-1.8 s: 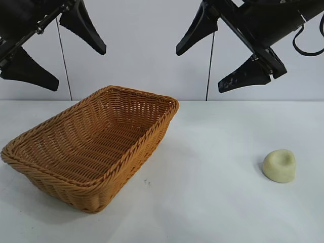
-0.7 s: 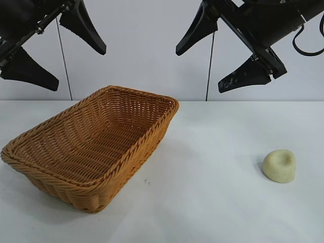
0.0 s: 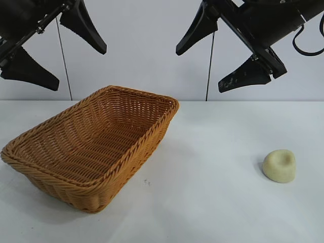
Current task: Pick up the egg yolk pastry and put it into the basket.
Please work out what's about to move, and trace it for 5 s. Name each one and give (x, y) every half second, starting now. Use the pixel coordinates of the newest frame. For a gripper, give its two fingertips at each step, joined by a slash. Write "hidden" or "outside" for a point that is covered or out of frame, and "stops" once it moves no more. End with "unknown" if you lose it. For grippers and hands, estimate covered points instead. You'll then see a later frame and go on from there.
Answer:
brown wicker basket: (93, 147) (93, 147) (93, 147) (93, 147) (93, 147) (93, 147) (93, 147) (97, 147) (107, 146) (115, 147) (123, 148)
left gripper: (104, 52)/(57, 88) (76, 65)/(35, 97) (47, 77)/(12, 106) (32, 90)/(0, 121) (44, 112)/(3, 155) (64, 149)/(11, 201) (68, 169)/(21, 219) (62, 165)/(31, 204) (48, 164)/(43, 181) (55, 156)/(46, 165) (63, 148)/(50, 149)

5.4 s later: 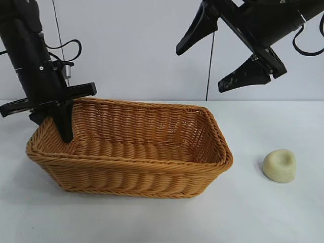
left gripper: (68, 141)/(53, 136) (78, 144)/(55, 140) (89, 139)/(49, 144) (79, 121)/(29, 128) (47, 100)/(0, 96) (18, 100)/(0, 96) outside outside outside outside outside
right gripper: (178, 53)/(220, 90) (178, 53)/(220, 90) (178, 53)/(220, 90) (178, 53)/(220, 90) (178, 53)/(220, 90) (178, 53)/(220, 90) (178, 53)/(220, 90) (178, 53)/(220, 90) (177, 54)/(220, 91) (177, 54)/(220, 91) (183, 63)/(227, 95)

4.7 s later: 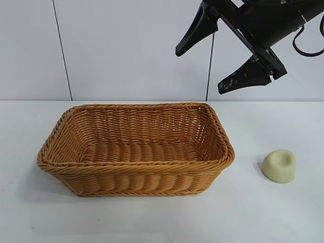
pale yellow egg yolk pastry: (279, 166) (279, 166) (279, 166) (279, 166) (279, 166) (283, 166) (283, 118) (239, 95) (174, 89) (146, 137) (145, 154)
right gripper: (177, 54)/(220, 91) (187, 68)/(232, 98) (264, 93)/(316, 111) (264, 125)/(316, 141) (264, 157)/(315, 171) (273, 165)/(301, 168) (275, 117)/(293, 115) (231, 96)/(248, 91) (166, 90)/(183, 84) (139, 139)/(153, 133) (122, 149)/(166, 146)

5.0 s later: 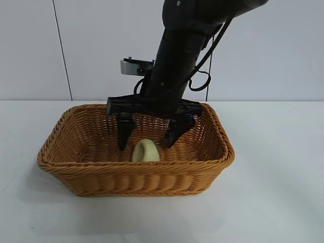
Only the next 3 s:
right gripper: (122, 149)/(166, 146) (147, 107)/(194, 100) (193, 84)/(241, 78) (256, 75)/(305, 74) (284, 77)/(323, 77) outside outside

